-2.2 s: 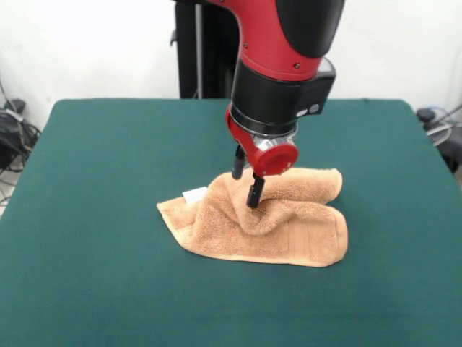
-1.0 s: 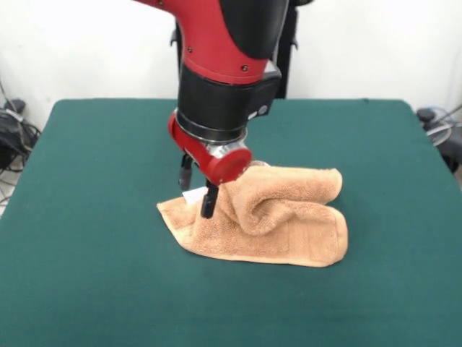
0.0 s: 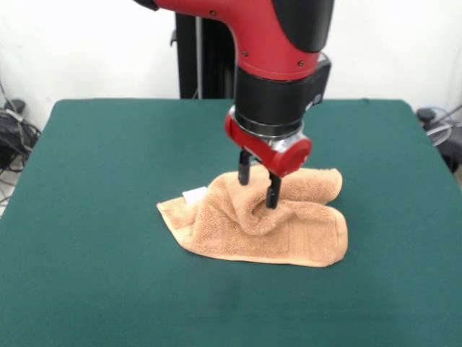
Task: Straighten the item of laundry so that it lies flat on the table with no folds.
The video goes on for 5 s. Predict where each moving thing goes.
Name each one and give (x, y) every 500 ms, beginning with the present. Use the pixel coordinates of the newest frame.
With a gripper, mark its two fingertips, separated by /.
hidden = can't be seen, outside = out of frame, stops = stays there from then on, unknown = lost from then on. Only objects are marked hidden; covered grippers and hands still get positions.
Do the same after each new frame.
orange towel: (261, 216) (261, 216) (260, 215) (258, 215) (258, 216) (258, 216) (258, 216) (258, 215) (254, 203) (255, 182) (274, 143)
robot gripper: (243, 183)/(271, 207) (252, 178)/(280, 200) (246, 183)/(273, 205) (242, 195)/(269, 218) (248, 205)/(258, 215) (248, 205)/(258, 215) (247, 203)/(258, 214) (246, 193)/(257, 204) (248, 158)/(259, 169) (253, 112)/(264, 124) (267, 69)/(279, 81)

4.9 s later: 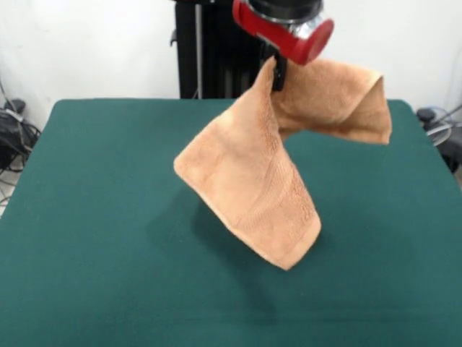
orange towel: (272, 150) (282, 113) (305, 93) (310, 91) (297, 98) (268, 120) (238, 257) stops
robot gripper: (265, 77)/(276, 89) (276, 38)/(289, 48) (304, 12)/(317, 24) (310, 8)/(323, 18) (295, 12)/(308, 23) (258, 30)/(271, 40) (229, 35)/(263, 62) (228, 33)/(263, 60) (227, 41)/(262, 68) (225, 119)/(261, 145) (233, 207)/(266, 231)

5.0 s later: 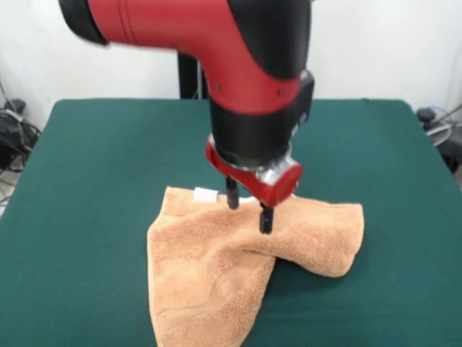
orange towel: (238, 257) (240, 257) (245, 261) (247, 265) (247, 265) (247, 265) (247, 264) (252, 262) (270, 250) (284, 228) (292, 196)
robot gripper: (233, 207)/(266, 231) (263, 220)/(294, 242) (271, 240)/(302, 263) (274, 257)/(302, 277) (282, 264)/(293, 273) (282, 262)/(293, 271) (282, 246)/(293, 256) (282, 216)/(294, 226) (281, 192)/(294, 204) (282, 165)/(296, 176) (294, 126)/(308, 138)

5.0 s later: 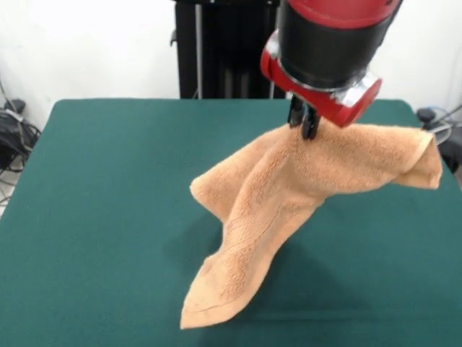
orange towel: (292, 196) (301, 154) (310, 137) (315, 116) (280, 130) (238, 189) (214, 270) (212, 278) stops
robot gripper: (294, 126)/(308, 138) (305, 74)/(320, 88) (315, 48)/(332, 62) (323, 21)/(340, 35) (278, 39)/(294, 53) (231, 61)/(251, 78) (213, 44)/(249, 73) (221, 62)/(258, 92) (235, 96)/(272, 126) (262, 164)/(298, 193) (265, 226)/(298, 253)

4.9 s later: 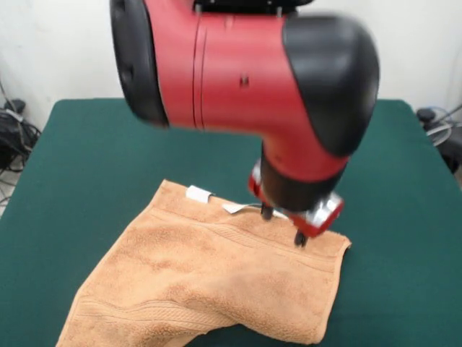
robot gripper: (266, 218)/(300, 245) (259, 260)/(290, 285) (256, 270)/(287, 294) (255, 273)/(286, 296) (254, 274)/(285, 297) (254, 276)/(285, 298) (254, 277)/(286, 299) (254, 278)/(287, 300) (254, 280)/(287, 299) (253, 280)/(288, 296) (253, 280)/(289, 294)

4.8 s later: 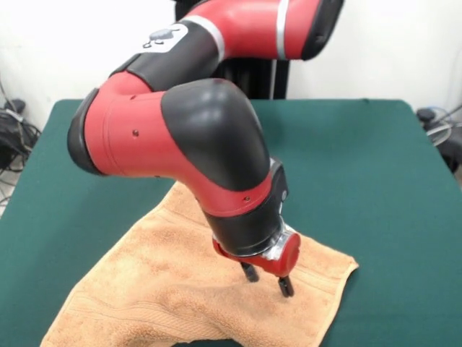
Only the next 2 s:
orange towel: (210, 286) (210, 286) (210, 286) (210, 287) (209, 298)
robot gripper: (253, 280)/(288, 295) (253, 280)/(289, 293) (253, 280)/(290, 293) (253, 283)/(292, 294) (254, 300)/(295, 309)

